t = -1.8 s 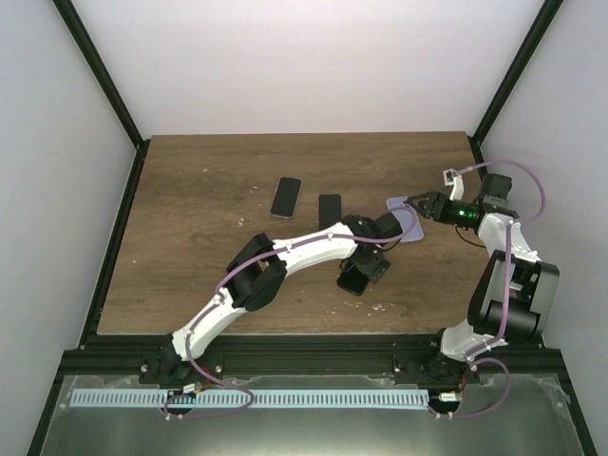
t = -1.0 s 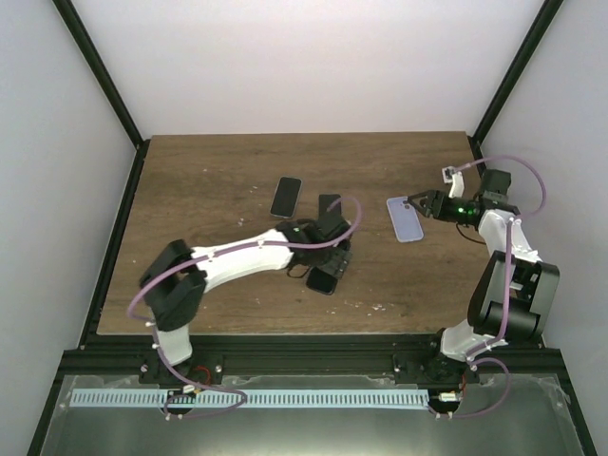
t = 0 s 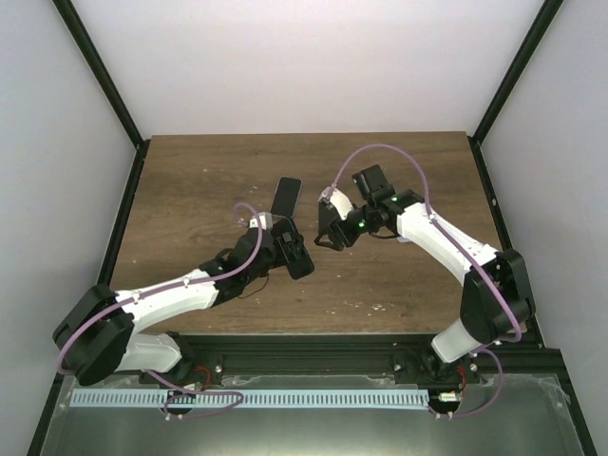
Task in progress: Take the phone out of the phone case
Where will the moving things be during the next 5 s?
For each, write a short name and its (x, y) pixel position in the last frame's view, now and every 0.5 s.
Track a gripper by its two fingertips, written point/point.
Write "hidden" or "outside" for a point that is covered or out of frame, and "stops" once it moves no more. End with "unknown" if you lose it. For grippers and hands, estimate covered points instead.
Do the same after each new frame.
blue phone with black screen: (293, 249) (289, 245) (286, 239) (294, 239) (303, 240) (309, 241) (310, 246) stops
black phone case: (293, 249) (289, 245) (286, 239) (294, 239) (303, 240) (309, 241) (310, 246) stops
robot's left gripper: (280, 245)/(302, 237) (276, 241)/(298, 231) (267, 236)/(293, 226) (261, 209)/(283, 214) (293, 230)/(299, 238) (303, 234)/(304, 236) (300, 239)/(301, 240) (305, 243)/(306, 244) stops
robot's right gripper: (316, 243)/(327, 230) (302, 251)/(312, 240) (298, 247)/(299, 246) (325, 235)/(327, 234) (326, 252)/(325, 250) (326, 254)/(325, 252) (325, 271)/(323, 261) (327, 283)/(324, 272) (330, 286)/(327, 273) (328, 284)/(325, 271) (325, 289)/(322, 278)

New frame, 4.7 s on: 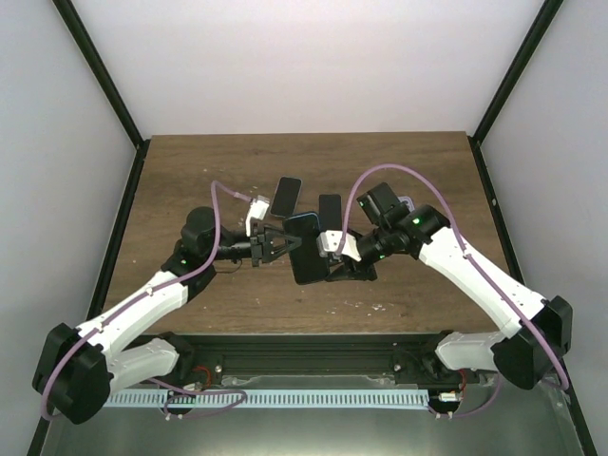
blue phone with black screen: (306, 248) (307, 251) (307, 253) (308, 254) (305, 244) (301, 234) (303, 235) (309, 238) (315, 242) (321, 243) (321, 244)
black phone case: (306, 248) (307, 251) (307, 253) (308, 254) (305, 244) (301, 234) (303, 235) (309, 238) (315, 242) (321, 243) (321, 244)
robot's left gripper: (301, 240)/(302, 241) (302, 245)/(302, 246) (303, 243)/(303, 245) (305, 243)/(306, 244) (301, 236)/(302, 236) (297, 225)/(298, 226) (297, 225)/(298, 226) (304, 224)/(305, 225) (308, 225)/(314, 226) (282, 229)/(301, 230) (310, 258)/(330, 271)
robot's right gripper: (327, 280)/(324, 267) (326, 288)/(324, 279) (325, 287)/(323, 277) (325, 289)/(323, 281) (322, 278)/(321, 271) (318, 263)/(318, 257) (314, 256)/(314, 246) (314, 249)/(310, 242) (319, 250)/(319, 250) (326, 257)/(327, 257) (326, 255)/(327, 255)

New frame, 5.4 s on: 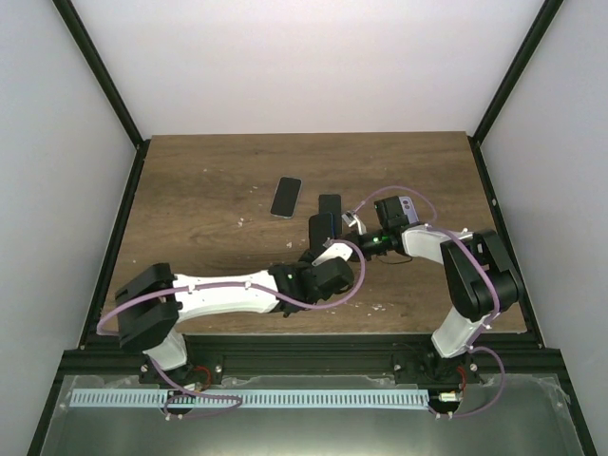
blue phone with black screen: (322, 243) (321, 244) (320, 244) (312, 241) (301, 233) (297, 240) (297, 254) (297, 231) (295, 209) (289, 200) (310, 210)
black phone case: (322, 243) (322, 243) (323, 242) (327, 238) (330, 232) (346, 215) (371, 203) (379, 199) (380, 200) stops
phone in pale lavender case: (286, 197) (286, 197) (286, 197) (286, 197) (286, 197) (286, 197) (286, 197) (285, 197) (280, 196) (271, 196) (271, 196)
robot's left gripper: (316, 256)/(335, 270) (321, 253)/(335, 265) (325, 254)/(331, 260) (323, 251)/(325, 252) (305, 237)/(306, 238) (290, 257)/(292, 258) (301, 269)/(302, 270) (296, 234)/(298, 235) (307, 211)/(308, 212) (287, 206)/(288, 207) (309, 218)/(311, 219)
robot's right gripper: (327, 254)/(328, 255) (327, 256)/(328, 257) (325, 254)/(325, 255) (325, 256)/(326, 256) (331, 248)/(332, 249) (362, 203)/(363, 202) (382, 213)/(383, 213) (381, 215)/(382, 215) (382, 217)/(383, 217) stops

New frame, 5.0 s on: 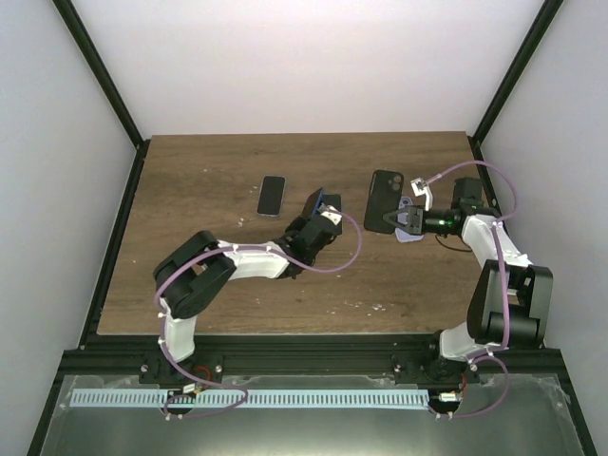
blue phone with black screen: (311, 210) (297, 211) (302, 214) stops
black phone case: (384, 201) (385, 201) (385, 202) (389, 203) (396, 240) (413, 268) stops
robot's left gripper: (309, 217)/(310, 218) (298, 220)/(300, 221) (302, 225)/(308, 230) (299, 214)/(314, 223) (284, 243)/(301, 252) (283, 246)/(300, 254) (254, 234)/(282, 239) (245, 214)/(277, 215) (252, 197)/(283, 200) (257, 190)/(287, 196) (255, 195)/(281, 199)
robot's right gripper: (385, 217)/(386, 217) (386, 217)/(387, 217) (386, 217)/(387, 217) (391, 216)/(392, 216) (402, 254)/(404, 253) (418, 280)/(421, 281) (434, 262)/(451, 265) (392, 219)/(407, 212) (380, 224)/(393, 213) stops

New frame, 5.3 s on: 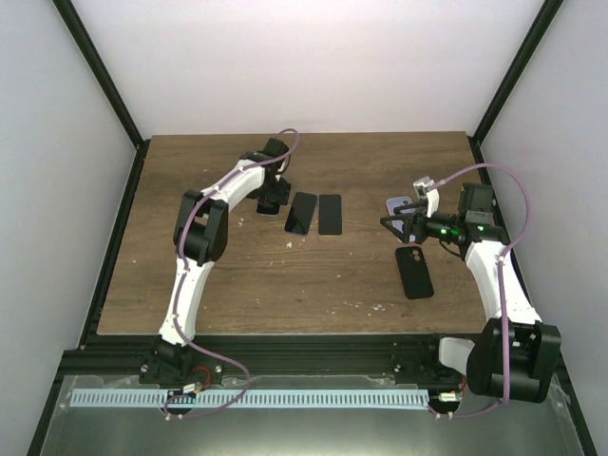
phone in pale lavender case: (271, 196) (256, 251) (248, 281) (246, 281) (246, 281) (249, 282) (277, 257) (308, 227) (310, 216) (302, 212) (308, 207)
robot's left gripper: (257, 195)/(280, 200) (247, 262)/(273, 265) (234, 272)/(266, 276) (230, 269)/(263, 273) (232, 269)/(265, 270) (236, 272)/(261, 273) (271, 245)/(298, 248) (305, 219)/(330, 220) (294, 212)/(319, 207) (285, 209)/(310, 202) (272, 202)/(306, 200)
robot's right gripper: (381, 220)/(395, 211) (381, 221)/(394, 212) (380, 223)/(392, 216) (380, 224)/(392, 216) (380, 223)/(392, 216) (380, 224)/(392, 216) (382, 219)/(398, 211) (372, 209)/(380, 192) (327, 242)/(332, 231) (320, 233)/(321, 231) (322, 229)/(324, 227)

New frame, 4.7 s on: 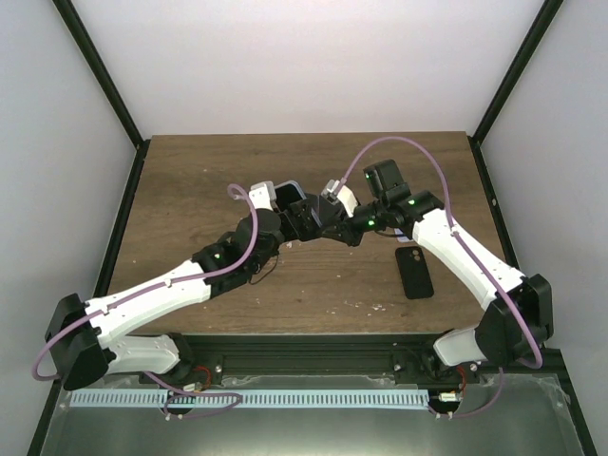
phone in pale lavender case: (300, 210) (314, 204) (316, 216) (316, 228) (316, 231) (312, 234) (306, 239) stops
robot's left gripper: (282, 210)/(311, 202) (264, 205)/(286, 209) (288, 222)/(298, 232) (304, 226)/(307, 231) (312, 230)/(312, 232) (312, 231)/(313, 233) (302, 238)/(302, 240) (300, 247)/(300, 248) (302, 244)/(302, 246) stops
robot's right gripper: (319, 232)/(320, 230) (333, 226)/(334, 224) (337, 248)/(337, 246) (338, 255)/(338, 253) (337, 255)/(337, 252) (338, 257)/(337, 253) (342, 277)/(338, 261) (338, 283)/(333, 265) (335, 288)/(329, 268) (330, 281)/(327, 274) (332, 280)/(329, 274)

